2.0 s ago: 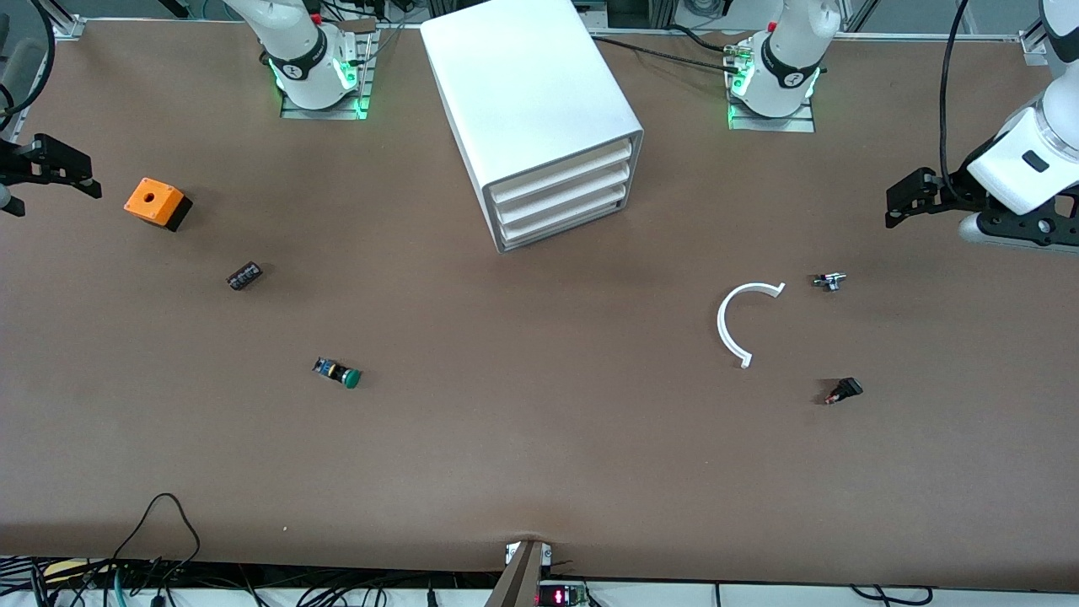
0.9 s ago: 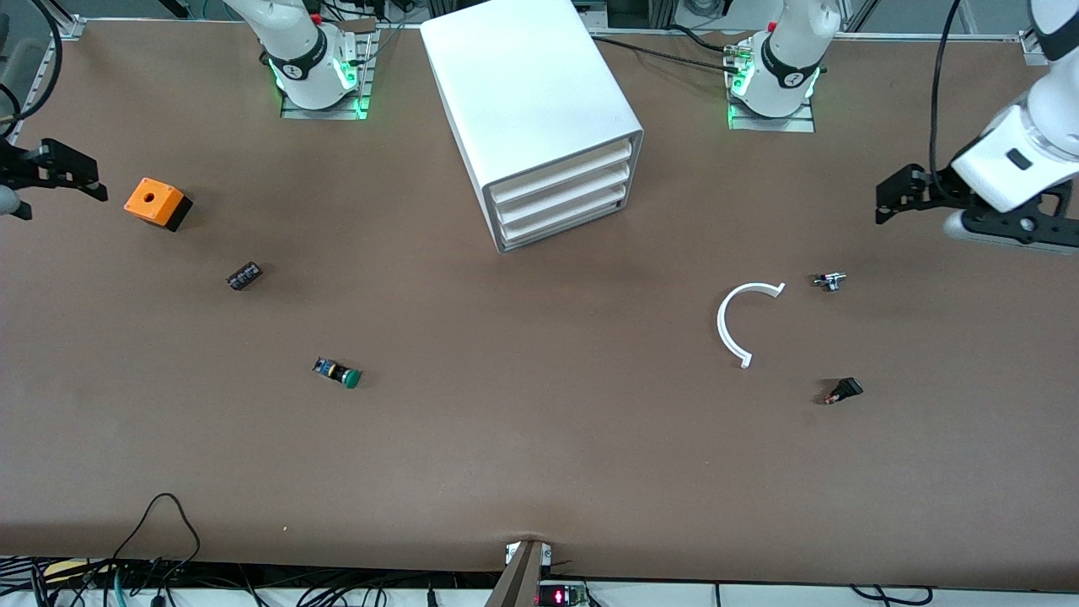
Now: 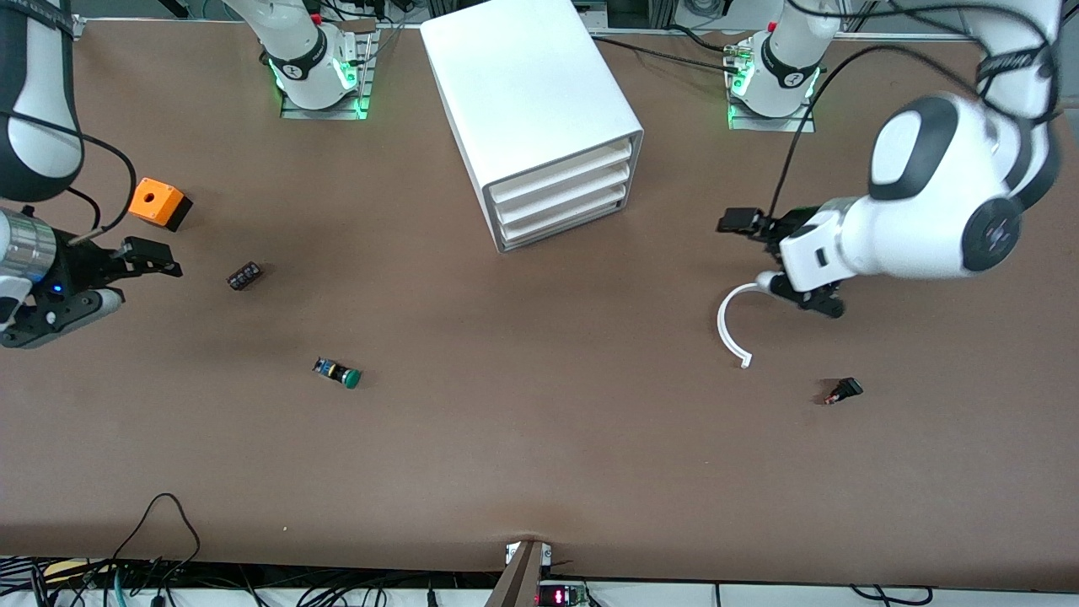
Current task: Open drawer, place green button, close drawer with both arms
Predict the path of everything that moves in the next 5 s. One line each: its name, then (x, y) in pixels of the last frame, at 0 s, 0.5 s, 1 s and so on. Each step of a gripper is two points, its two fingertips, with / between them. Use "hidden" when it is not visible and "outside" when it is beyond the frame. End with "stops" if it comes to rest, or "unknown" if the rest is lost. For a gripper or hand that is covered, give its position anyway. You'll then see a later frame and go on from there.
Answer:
white bottom drawer: (551, 191) (551, 191) (551, 191) (551, 191) (551, 191) (551, 191) (551, 191) (554, 195) (561, 207) (568, 220) (575, 232)
robot's left gripper: (722, 226)/(767, 245) (656, 255)/(676, 283) (615, 243)/(617, 271) (600, 221)/(602, 245) (593, 209)/(595, 231) (580, 199)/(583, 214) (578, 202)/(578, 206) (581, 209)/(582, 212) (590, 233)/(591, 237) (608, 258)/(609, 262) (613, 264)/(617, 277)
robot's right gripper: (122, 293)/(175, 270) (185, 328)/(231, 299) (229, 351)/(268, 318) (254, 379)/(282, 339) (287, 381)/(309, 339) (295, 383)/(315, 341) (306, 388)/(325, 346) (314, 386)/(328, 351) (319, 379)/(325, 362) (316, 386)/(320, 370) (302, 402)/(306, 383)

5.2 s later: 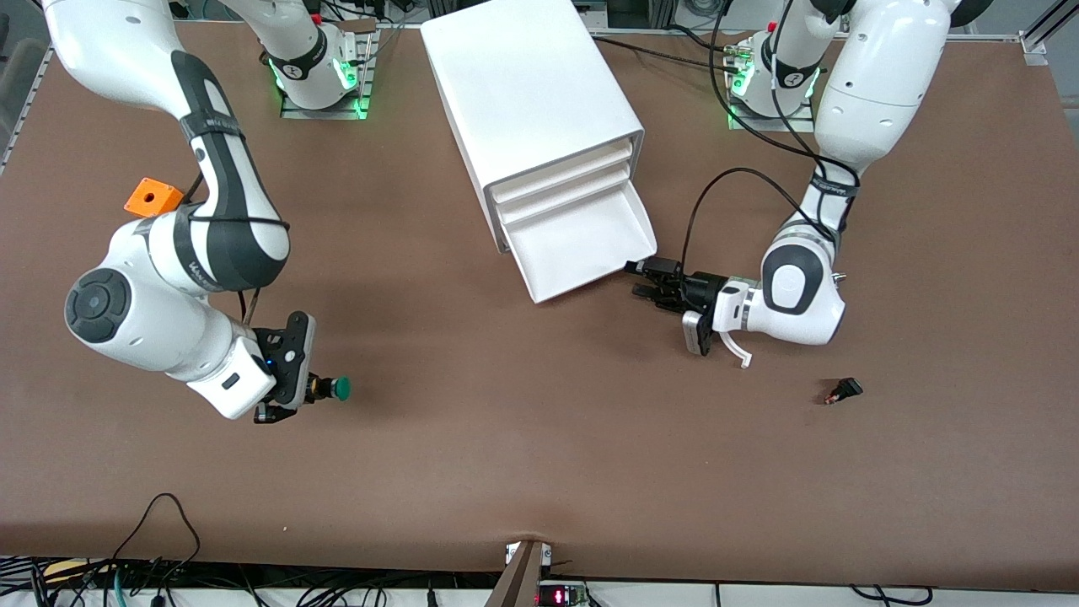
green push button: (327, 388) (396, 352) (464, 317) (505, 293) (545, 258) (571, 240) (578, 242) (578, 251) stops
robot's left gripper: (624, 268)/(632, 288) (649, 267)/(667, 293) (684, 265)/(716, 289) (726, 273)/(776, 286) (784, 293)/(846, 298) (831, 309)/(898, 310) (837, 311)/(904, 311) (856, 316)/(922, 314) (856, 317)/(922, 314) (855, 316)/(921, 314) (847, 316)/(911, 313)
robot's right gripper: (307, 399)/(310, 379) (375, 376)/(374, 357) (462, 333)/(456, 315) (488, 314)/(480, 297) (536, 279)/(528, 263) (570, 250)/(561, 236) (564, 257)/(555, 243) (568, 264)/(560, 250) (570, 265)/(562, 249) (577, 276)/(557, 238) (574, 274)/(563, 228)

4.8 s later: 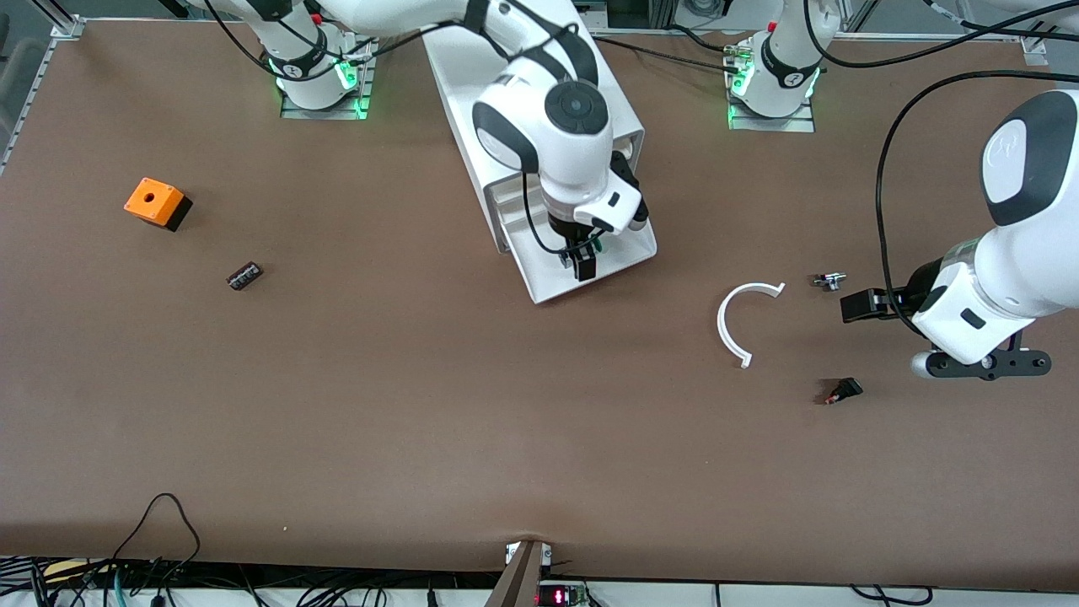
white bottom drawer: (578, 238) (578, 238) (578, 238) (578, 238) (578, 238) (578, 237) (576, 234) (574, 230) (568, 220) (558, 202) (551, 191)
robot's left gripper: (846, 315)/(910, 313) (848, 314)/(912, 311) (846, 313)/(909, 310) (791, 306)/(849, 295) (709, 322)/(763, 314) (633, 322)/(681, 312) (593, 303)/(637, 292) (581, 289)/(624, 279) (568, 268)/(610, 258) (558, 246)/(601, 238) (554, 238)/(596, 229)
robot's right gripper: (578, 275)/(563, 231) (546, 275)/(546, 225) (458, 248)/(490, 201) (389, 250)/(448, 222) (217, 285)/(291, 272) (114, 283)/(186, 281) (66, 270)/(138, 264) (21, 275)/(96, 261) (14, 256)/(90, 238) (11, 248)/(87, 232) outside/(73, 216)

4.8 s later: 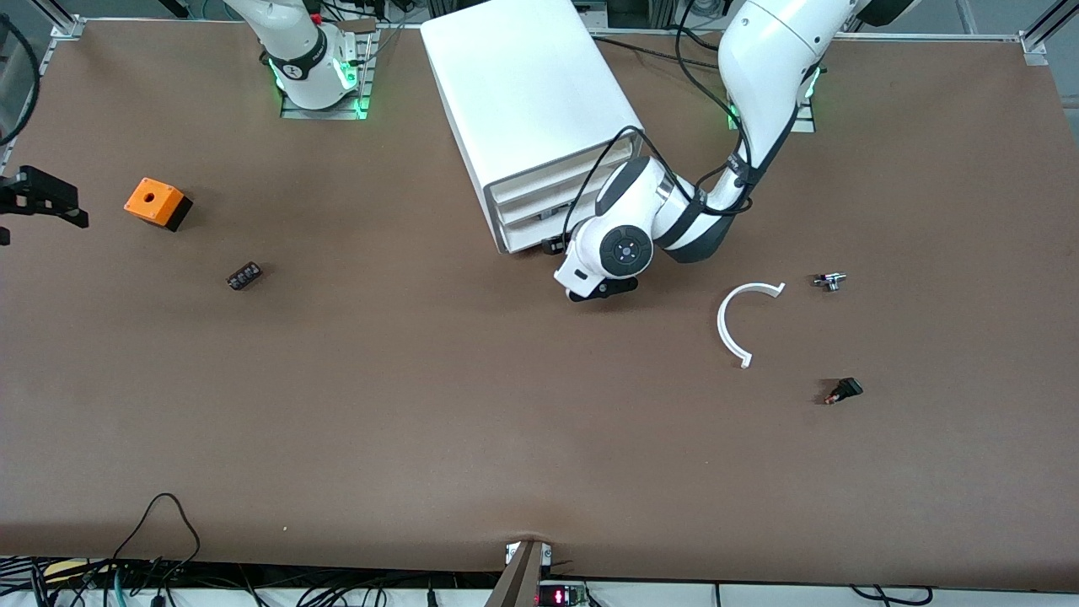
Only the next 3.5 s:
robot's left gripper: (555, 240)/(597, 231) (551, 233)/(593, 224) (550, 233)/(592, 224) (592, 255)/(639, 246) (680, 281)/(736, 283) (779, 276)/(841, 288) (878, 234)/(950, 242) (902, 231)/(972, 234)
robot's right gripper: (9, 236)/(82, 221) (5, 219)/(80, 202) (19, 190)/(92, 174) (36, 192)/(107, 174) (45, 193)/(116, 174) stops

